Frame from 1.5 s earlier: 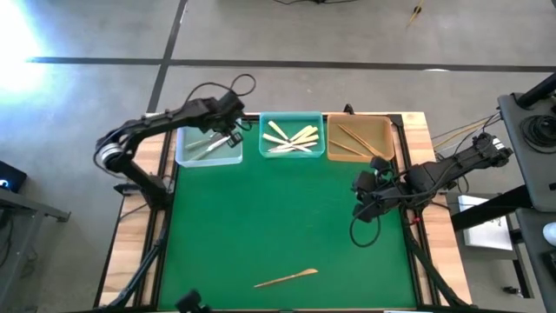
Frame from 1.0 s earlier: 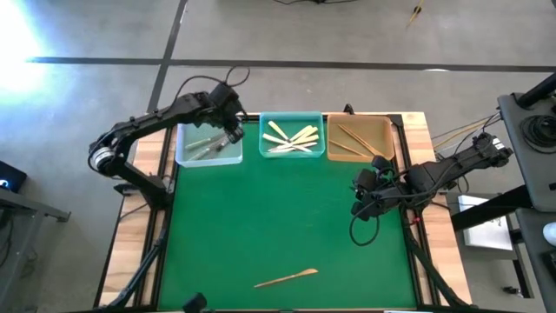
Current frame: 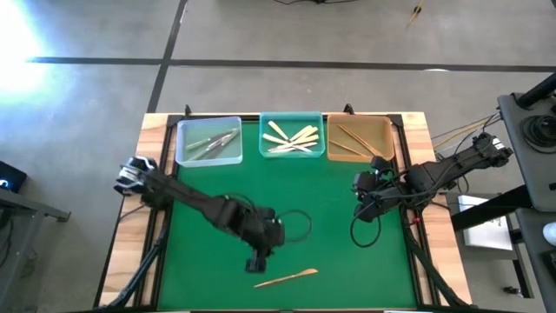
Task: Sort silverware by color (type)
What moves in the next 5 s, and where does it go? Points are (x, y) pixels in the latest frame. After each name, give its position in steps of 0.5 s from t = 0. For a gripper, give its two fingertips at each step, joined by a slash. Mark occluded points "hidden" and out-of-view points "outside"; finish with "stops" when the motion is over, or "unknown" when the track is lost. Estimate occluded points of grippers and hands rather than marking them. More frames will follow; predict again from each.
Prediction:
wooden knife: (287, 278) (287, 278) (287, 278) (287, 279) (287, 280) (287, 270) (289, 249) (297, 207) (303, 174) (311, 174) (323, 173)
robot's left gripper: (275, 245)/(274, 250) (282, 271)/(282, 277) (273, 286)/(273, 292) (280, 281)/(280, 287) (272, 278)/(272, 283) (272, 274)/(272, 275) (273, 253)/(273, 253) (285, 209)/(285, 209) (295, 184)/(295, 184) (305, 181)/(305, 181) (314, 182)/(314, 182)
robot's right gripper: (352, 190)/(354, 184) (355, 206)/(356, 201) (361, 208)/(362, 203) (361, 209)/(362, 204) (362, 209)/(362, 204) (362, 208)/(362, 204) (362, 208)/(362, 204) (349, 199)/(350, 195) (329, 189)/(330, 183) (327, 185)/(329, 173) (327, 182)/(329, 170)

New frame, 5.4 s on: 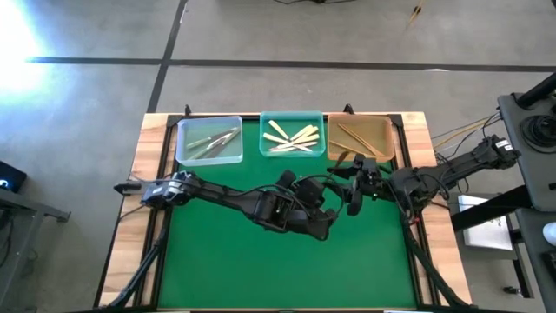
wooden knife: (331, 174) (334, 174) (338, 174) (342, 174) (344, 178) (343, 179) (341, 180) (338, 180) (337, 171) (345, 153) (356, 145)
robot's left gripper: (323, 183)/(323, 183) (327, 186)/(327, 186) (326, 186)/(330, 190) (326, 185)/(332, 192) (313, 182)/(320, 189) (291, 185)/(298, 192) (279, 194)/(286, 201) stops
robot's right gripper: (326, 180)/(328, 168) (326, 174)/(326, 170) (327, 169)/(327, 169) (338, 152)/(338, 152) (341, 167)/(342, 166) (340, 192)/(338, 182) (343, 188)/(338, 180) (342, 191)/(337, 185) (331, 180)/(330, 179) (327, 149)/(327, 148) (355, 135)/(356, 134)

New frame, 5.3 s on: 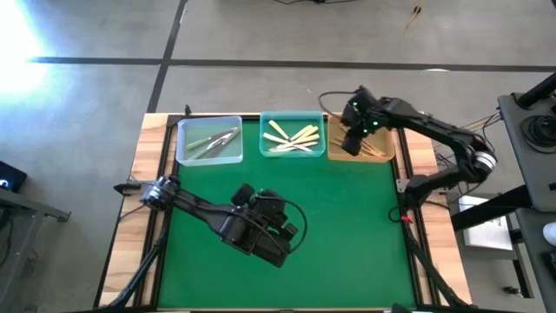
robot's left gripper: (276, 197)/(283, 203) (261, 183)/(267, 191) (206, 167)/(213, 173) (220, 182)/(222, 188) (222, 184)/(223, 190) (224, 192)/(224, 199) (223, 186)/(224, 192) (223, 186)/(224, 192) (222, 185)/(223, 191) (215, 177)/(215, 182) (215, 177)/(215, 183)
robot's right gripper: (345, 137)/(346, 133) (356, 148)/(357, 145) (362, 143)/(363, 139) (372, 123)/(373, 120) (349, 142)/(350, 140) (343, 153)/(344, 150) (342, 161)/(344, 159) (342, 162)/(344, 160) (345, 160)/(346, 158) (352, 157)/(352, 155) (361, 153)/(361, 150)

